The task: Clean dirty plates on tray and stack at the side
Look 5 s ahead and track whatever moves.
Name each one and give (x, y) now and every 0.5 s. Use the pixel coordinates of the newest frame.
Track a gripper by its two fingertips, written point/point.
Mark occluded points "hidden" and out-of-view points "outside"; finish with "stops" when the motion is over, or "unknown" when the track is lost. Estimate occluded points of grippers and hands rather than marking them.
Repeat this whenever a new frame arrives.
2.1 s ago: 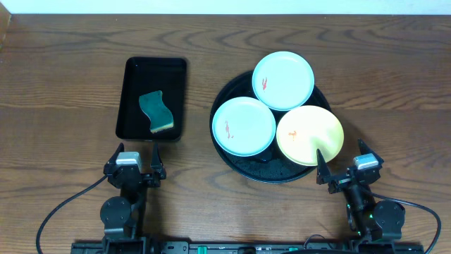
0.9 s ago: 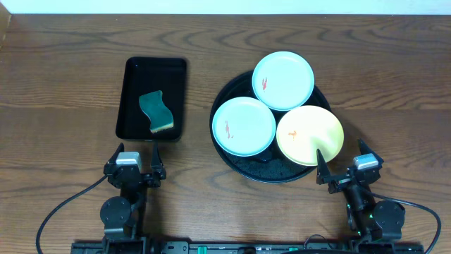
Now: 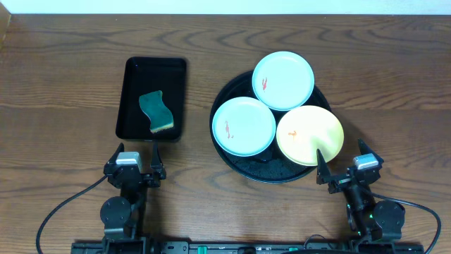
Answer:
robot's left gripper: (122, 145)/(153, 144) (122, 145)/(154, 144) (122, 145)/(154, 144) (130, 144)/(160, 144) (171, 145)/(188, 154) (165, 141)/(187, 147) (150, 138)/(176, 131) (146, 141)/(178, 134) (139, 116)/(170, 108) (135, 93)/(162, 83) (137, 107)/(161, 98)

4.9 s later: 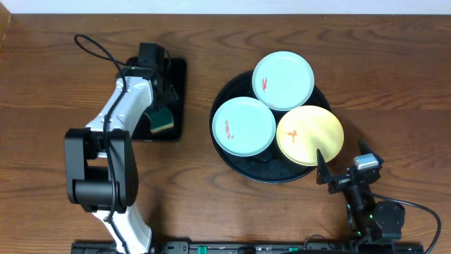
green and yellow sponge: (156, 111) (156, 111) (156, 111) (156, 111) (155, 112) (153, 103) (142, 74) (144, 65) (141, 53) (132, 38) (135, 43)
robot's left gripper: (139, 105)/(164, 97) (139, 107)/(163, 97) (142, 112)/(166, 101) (142, 117)/(165, 108) (150, 116)/(158, 112) (151, 108)/(153, 107) (134, 71)/(137, 70) (144, 69)/(147, 68) (136, 47)/(139, 46) (131, 37)/(134, 36) (142, 60)/(144, 59)

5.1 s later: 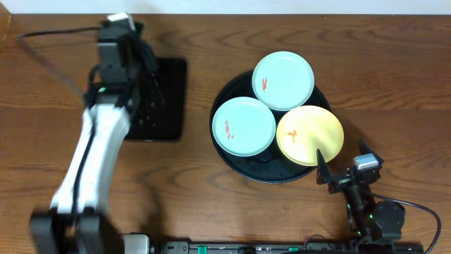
green and yellow sponge: (135, 44) (147, 71) (120, 37) (140, 87) (159, 63) (231, 111) (255, 121) (254, 122) stops
robot's left gripper: (133, 43)/(135, 43) (143, 70)/(146, 70) (116, 36)/(119, 35) (133, 88)/(135, 87) (141, 66)/(144, 65) (242, 112)/(245, 112) (248, 120)/(250, 120) (248, 121)/(254, 120) (241, 122)/(261, 118) (227, 112)/(257, 108) (194, 123)/(225, 118)
robot's right gripper: (319, 150)/(357, 141) (319, 150)/(357, 141) (319, 150)/(357, 141) (319, 150)/(357, 141) (319, 150)/(357, 141) (319, 150)/(357, 141) (319, 150)/(357, 141) (319, 150)/(357, 141) (319, 150)/(357, 141) (319, 150)/(357, 141) (310, 159)/(344, 136)

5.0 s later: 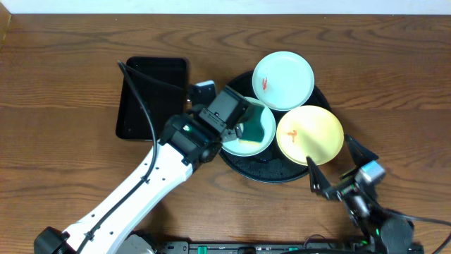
robot's left gripper: (195, 124)/(227, 118) (187, 126)/(218, 119) (187, 126)/(218, 120) (186, 127)/(217, 121) (189, 127)/(220, 120) (195, 126)/(226, 120) (207, 125)/(236, 120) (221, 118)/(241, 115) (237, 115)/(259, 113) (230, 116)/(251, 113) (238, 125)/(257, 123)
robot's right gripper: (310, 156)/(345, 136) (317, 145)/(354, 119) (305, 88)/(318, 85) (275, 106)/(291, 103) (276, 116)/(286, 114) (272, 114)/(281, 112) (273, 120)/(279, 119) (273, 122)/(273, 122) stops

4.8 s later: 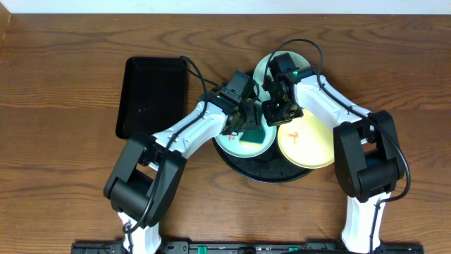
green and yellow sponge: (253, 124) (253, 124) (251, 125) (246, 125) (234, 125) (235, 119) (240, 111) (232, 123) (225, 128) (230, 131) (237, 133)
robot's left gripper: (236, 125)/(256, 122) (241, 125)/(255, 124) (247, 126)/(249, 126) (238, 127)/(240, 127) (221, 125)/(223, 125) (205, 110)/(207, 109) (231, 109)/(233, 109) (226, 123)/(228, 122) (207, 129)/(209, 128) (214, 116)/(216, 115) (231, 135)/(233, 134)

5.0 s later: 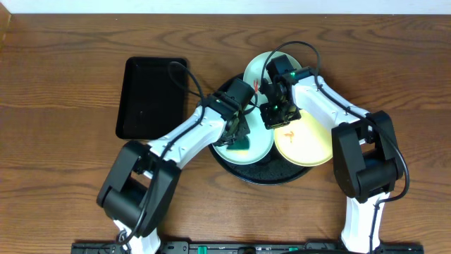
green and yellow sponge: (237, 133) (227, 137) (205, 131) (150, 119) (152, 123) (154, 126) stops
light blue plate: (242, 135) (242, 135) (240, 132) (244, 121) (247, 99) (249, 78) (252, 83) (293, 65) (324, 72) (349, 86) (354, 89)
robot's left gripper: (231, 135)/(233, 134) (213, 140)/(215, 139) (188, 120)/(190, 119) (130, 115)/(132, 114) (141, 122)/(143, 121) (144, 124)/(146, 123) stops
robot's right gripper: (271, 126)/(271, 126) (271, 126)/(271, 126) (269, 127)/(269, 127) (278, 104)/(278, 104) (281, 70)/(281, 70) (267, 60)/(267, 60) (262, 66)/(262, 66) (321, 59)/(321, 59) (394, 91)/(394, 91) (385, 90)/(392, 96) (328, 72)/(348, 81)

